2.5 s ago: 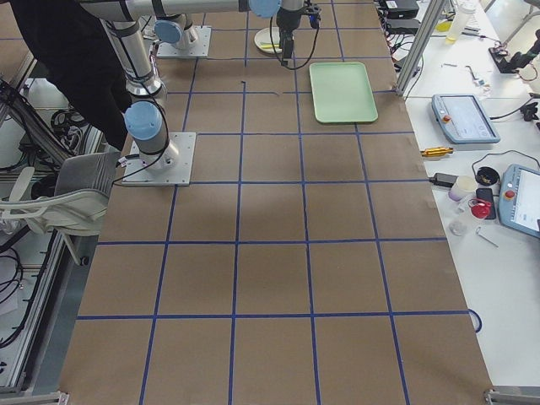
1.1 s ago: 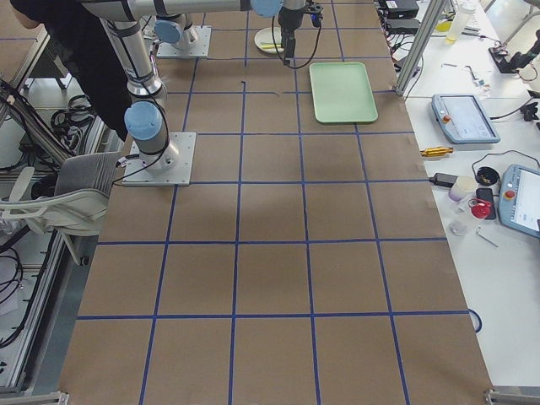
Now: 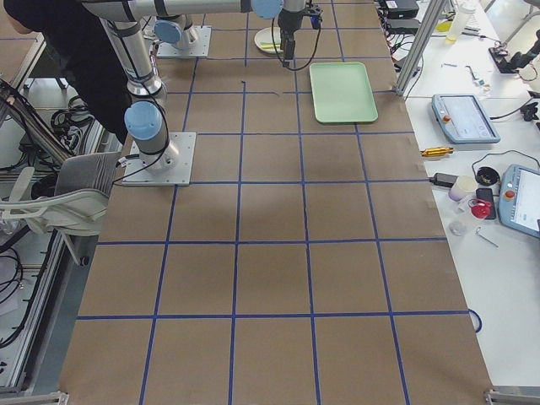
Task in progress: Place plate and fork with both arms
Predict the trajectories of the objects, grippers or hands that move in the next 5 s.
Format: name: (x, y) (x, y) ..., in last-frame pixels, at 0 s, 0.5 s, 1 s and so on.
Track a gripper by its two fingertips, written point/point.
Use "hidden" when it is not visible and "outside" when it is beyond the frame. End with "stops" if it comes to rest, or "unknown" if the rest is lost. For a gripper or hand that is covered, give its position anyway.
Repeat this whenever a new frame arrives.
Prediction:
white round plate: (273, 40) (273, 40) (273, 40) (273, 40) (273, 40) (273, 40) (275, 39) (278, 38) (281, 38) (293, 43) (313, 54)
yellow plastic fork: (274, 45) (274, 45) (274, 45) (274, 45) (274, 45) (274, 45) (276, 44) (279, 43) (281, 43) (293, 49) (313, 61)
pale green spoon: (273, 40) (273, 40) (273, 40) (273, 40) (273, 40) (273, 40) (275, 40) (278, 39) (281, 38) (293, 45) (312, 57)
robot's left gripper: (279, 1)/(281, 13) (279, 1)/(281, 12) (279, 1)/(281, 12) outside/(288, 10) (284, 3)/(288, 12) (276, 17)/(278, 23) (270, 28)/(271, 32) (270, 29)/(270, 30) (276, 25)/(276, 25) (285, 21)/(285, 22) (303, 29)/(304, 29)
robot's right gripper: (283, 51)/(285, 67) (283, 51)/(285, 67) (283, 53)/(286, 68) (284, 54)/(287, 70) (285, 57)/(288, 72) (283, 60)/(286, 76) stops

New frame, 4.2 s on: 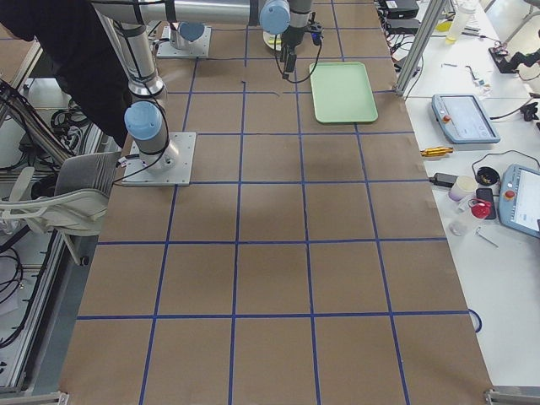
white round plate: (282, 37) (302, 48) (323, 59) (339, 71) (343, 83) (341, 87) stops
yellow plastic fork: (283, 42) (302, 54) (322, 66) (338, 79) (343, 90) (341, 95) stops
pale green spoon: (282, 38) (302, 50) (321, 62) (337, 74) (341, 85) (340, 89) stops
robot's left gripper: (280, 24)/(280, 24) (292, 23)/(292, 23) (313, 38)/(314, 38) (331, 63)/(331, 63) (333, 73)/(333, 74) (332, 76)/(332, 77) (333, 58)/(337, 62) (323, 17)/(324, 27) (313, 3)/(313, 13) (307, 4)/(307, 14) (307, 4)/(306, 14)
robot's right gripper: (283, 63)/(285, 79) (283, 63)/(285, 79) (283, 64)/(285, 79) (283, 65)/(285, 80) (283, 65)/(286, 81) (285, 65)/(287, 81) (299, 68)/(302, 83) (330, 76)/(333, 89) (342, 86)/(344, 95) (342, 89)/(344, 96) (341, 91)/(343, 99)

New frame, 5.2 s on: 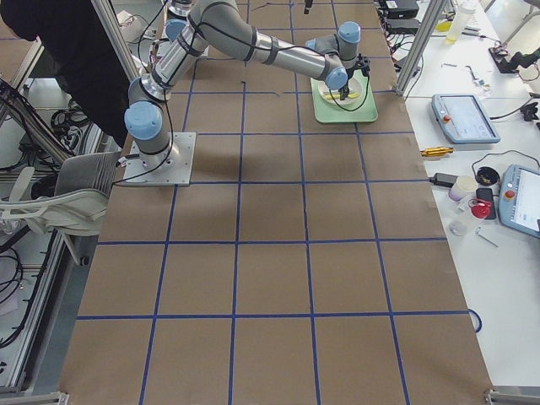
yellow plastic fork: (341, 95) (341, 95) (341, 95) (341, 96) (344, 100) (345, 104) (344, 106) stops
robot's left gripper: (307, 4)/(306, 14) (306, 4)/(306, 14) (306, 3)/(306, 14) (307, 3)/(306, 13) (307, 2)/(306, 13) (307, 2)/(306, 12) (306, 2)/(306, 13) outside/(306, 9) outside/(300, 10) outside/(293, 11) outside/(296, 2)
robot's right gripper: (341, 92)/(342, 100) (340, 94)/(341, 102) (339, 96)/(340, 102) (340, 96)/(341, 98) (348, 95)/(348, 97) (342, 108)/(342, 109) (341, 106)/(343, 114) (331, 88)/(336, 103) (308, 69)/(312, 85) (296, 64)/(299, 79) (291, 55)/(294, 71)

